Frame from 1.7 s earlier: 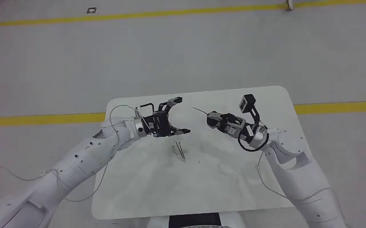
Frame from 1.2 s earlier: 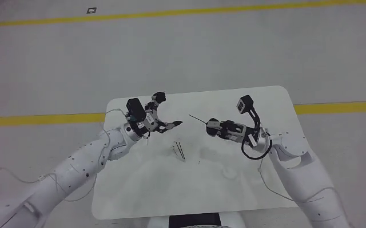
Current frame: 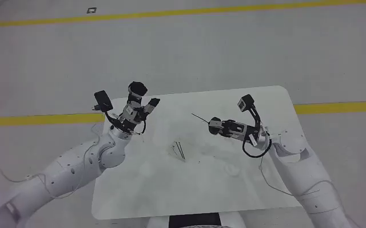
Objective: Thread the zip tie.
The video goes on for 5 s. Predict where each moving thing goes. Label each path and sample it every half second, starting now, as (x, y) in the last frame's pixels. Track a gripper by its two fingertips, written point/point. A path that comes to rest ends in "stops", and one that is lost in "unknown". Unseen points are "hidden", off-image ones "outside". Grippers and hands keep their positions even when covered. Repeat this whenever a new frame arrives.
black zip tie: (201, 119) (200, 121) (200, 123) (200, 124) (194, 126) (181, 130) (172, 139) (169, 141) (167, 141) stops
left gripper: (140, 85)/(160, 99) (144, 91)/(156, 94) (149, 98)/(153, 88) (149, 109)/(146, 96) (150, 122)/(142, 109) (157, 132)/(146, 118) (167, 141)/(153, 126) (170, 144)/(159, 129) (171, 144)/(163, 132) (173, 145)/(168, 135) (173, 145)/(172, 141)
right gripper: (209, 123)/(209, 125) (208, 125)/(208, 127) (208, 127)/(208, 129) (207, 128)/(207, 130) (202, 130)/(202, 131) (191, 133)/(191, 135) (181, 140)/(182, 142) (178, 142)/(179, 143) (177, 142)/(177, 143) stops

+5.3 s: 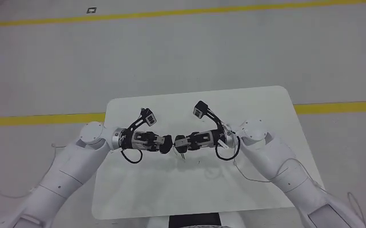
black zip tie: (165, 143) (165, 144) (165, 143) (163, 143) (161, 142) (156, 138) (146, 127) (137, 116) (133, 111) (133, 111) (136, 111)
left gripper: (172, 144)/(172, 141) (172, 145)/(172, 142) (173, 144)/(172, 141) (171, 144)/(170, 141) (169, 143)/(168, 141) (163, 138)/(163, 135) (153, 126)/(152, 124) (143, 114)/(142, 112) (139, 109)/(138, 107) (140, 109)/(138, 107) (142, 109)/(141, 107)
right gripper: (174, 143)/(174, 145) (176, 144)/(176, 145) (174, 143)/(175, 144) (177, 139)/(177, 143) (180, 135)/(180, 142) (182, 132)/(182, 142) (182, 132)/(182, 142) (183, 132)/(182, 141) (176, 139)/(180, 144) (167, 149)/(178, 148) (166, 150)/(177, 149)

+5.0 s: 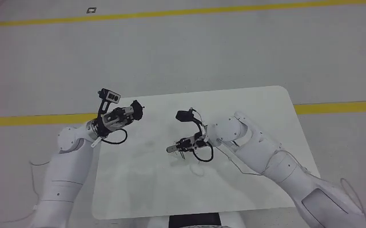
black zip tie: (182, 150) (182, 150) (182, 150) (182, 150) (182, 150) (182, 150) (182, 150) (182, 150) (181, 150) (177, 142) (175, 133)
right gripper: (166, 150)/(177, 149) (162, 150)/(181, 149) (164, 150)/(183, 149) (162, 152)/(182, 149) (173, 149)/(181, 148) (174, 149)/(182, 148) (176, 149)/(182, 148) (176, 149)/(182, 148) (180, 149)/(181, 149) (177, 141)/(178, 142) (175, 132)/(175, 133)

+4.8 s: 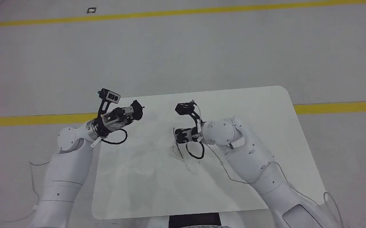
black zip tie: (136, 111) (137, 111) (147, 112) (161, 112) (161, 112) (161, 112) (166, 115) (166, 114) (167, 112) stops
black zip tie: (175, 137) (175, 126) (176, 109) (176, 105) (176, 105) (177, 104) (177, 99) (176, 101) (178, 99) (177, 100) (176, 101)
left gripper: (142, 109)/(141, 107) (144, 109)/(142, 107) (152, 109)/(151, 107) (166, 109)/(165, 107) (166, 109)/(165, 107) (166, 109)/(165, 107) (171, 112)/(170, 110) (171, 111)/(170, 109) (172, 109)/(171, 107) stops
right gripper: (175, 136)/(176, 137) (175, 124)/(175, 125) (176, 108)/(176, 109) (177, 103)/(176, 105) (177, 103)/(176, 105) (177, 102)/(177, 104) (177, 98)/(178, 98) stops

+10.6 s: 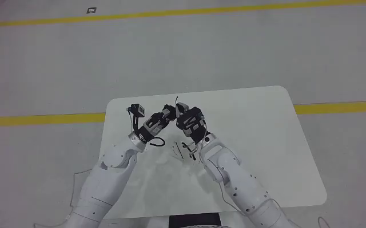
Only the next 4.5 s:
black zip tie: (169, 113) (167, 111) (161, 108) (154, 111) (150, 110) (157, 112) stops
black zip tie: (176, 107) (174, 106) (167, 101) (160, 103) (155, 103) (161, 104) (163, 105) stops
left gripper: (174, 109)/(173, 108) (173, 108)/(171, 106) (165, 104)/(166, 105) (158, 106)/(159, 107) (154, 105)/(156, 106) (161, 107)/(162, 108) stops
right gripper: (176, 104)/(177, 103) (174, 108)/(192, 96) (175, 109)/(205, 88) (175, 116)/(200, 93) (171, 123)/(197, 101) (168, 124)/(193, 101) (165, 120)/(182, 104) (166, 116)/(174, 108) (168, 113)/(170, 111) (171, 111)/(172, 109)

